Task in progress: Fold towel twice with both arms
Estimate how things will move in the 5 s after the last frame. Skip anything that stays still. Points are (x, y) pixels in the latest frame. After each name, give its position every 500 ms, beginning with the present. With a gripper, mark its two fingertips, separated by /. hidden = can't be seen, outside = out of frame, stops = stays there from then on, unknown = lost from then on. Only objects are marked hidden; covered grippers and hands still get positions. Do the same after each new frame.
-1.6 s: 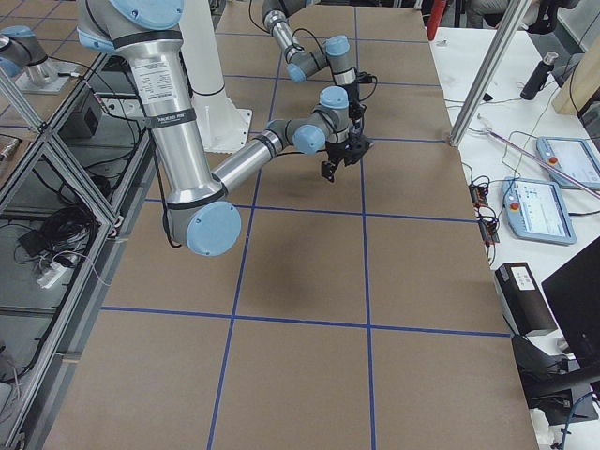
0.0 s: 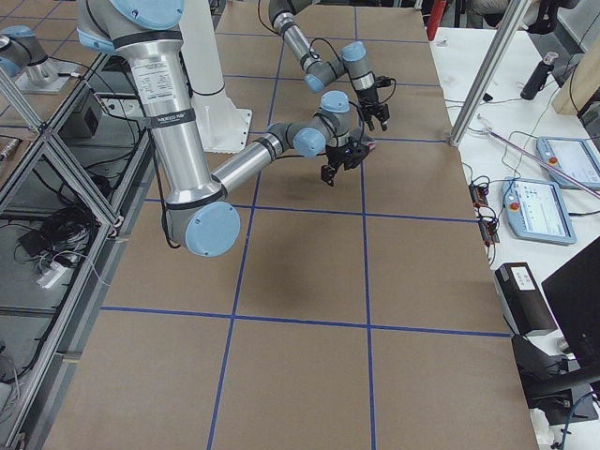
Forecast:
robot's left gripper: (374, 130)/(384, 130) (376, 122)/(392, 121) (372, 110)/(388, 109) (372, 78)/(389, 76) (375, 65)/(388, 63) (376, 63)/(388, 62) (376, 64)/(388, 62) (376, 63)/(388, 62) (376, 63)/(388, 61) (376, 67)/(389, 65) (372, 101)/(374, 101)
robot's right gripper: (346, 169)/(331, 184) (347, 166)/(332, 181) (351, 151)/(337, 167) (364, 136)/(351, 151) (373, 125)/(360, 139) (368, 133)/(364, 137) (365, 141)/(365, 141) (364, 146)/(364, 146) (368, 150)/(368, 150) (376, 151)/(376, 151) (385, 156)/(385, 156)

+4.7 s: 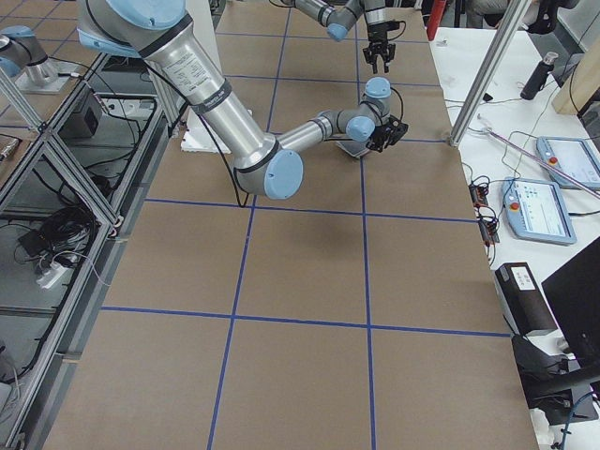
robot's left gripper: (375, 74)/(386, 73) (369, 114)/(369, 114) (360, 131)/(360, 131) (360, 132)/(360, 132) (360, 131)/(360, 131) (359, 129)/(359, 129) (372, 101)/(372, 101) (373, 58)/(375, 58) (362, 29)/(366, 31) (359, 5)/(356, 13) (349, 0)/(347, 9)
robot's right gripper: (380, 151)/(380, 151) (386, 158)/(386, 158) (385, 162)/(384, 164) (391, 153)/(377, 168) (391, 153)/(376, 169) (391, 153)/(376, 169) (396, 155)/(380, 172) (395, 163)/(383, 184) (381, 191)/(378, 215) (369, 232)/(372, 259) (355, 248)/(359, 277)

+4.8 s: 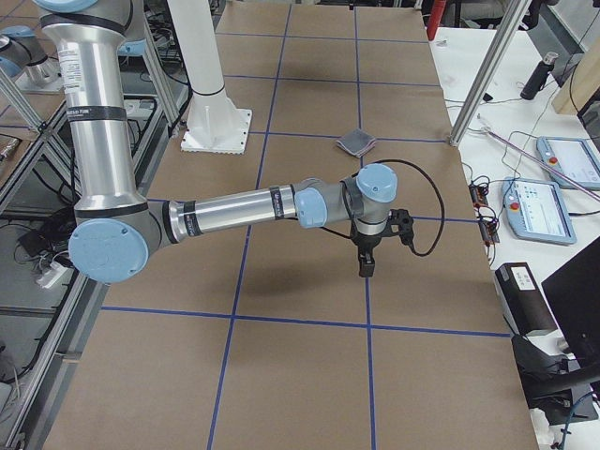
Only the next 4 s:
robot's left gripper: (352, 2)/(350, 10) outside/(340, 6) outside outside outside stops
robot's right gripper: (359, 244)/(363, 273) (351, 253)/(356, 282) (344, 260)/(347, 290) (339, 263)/(342, 293) stops

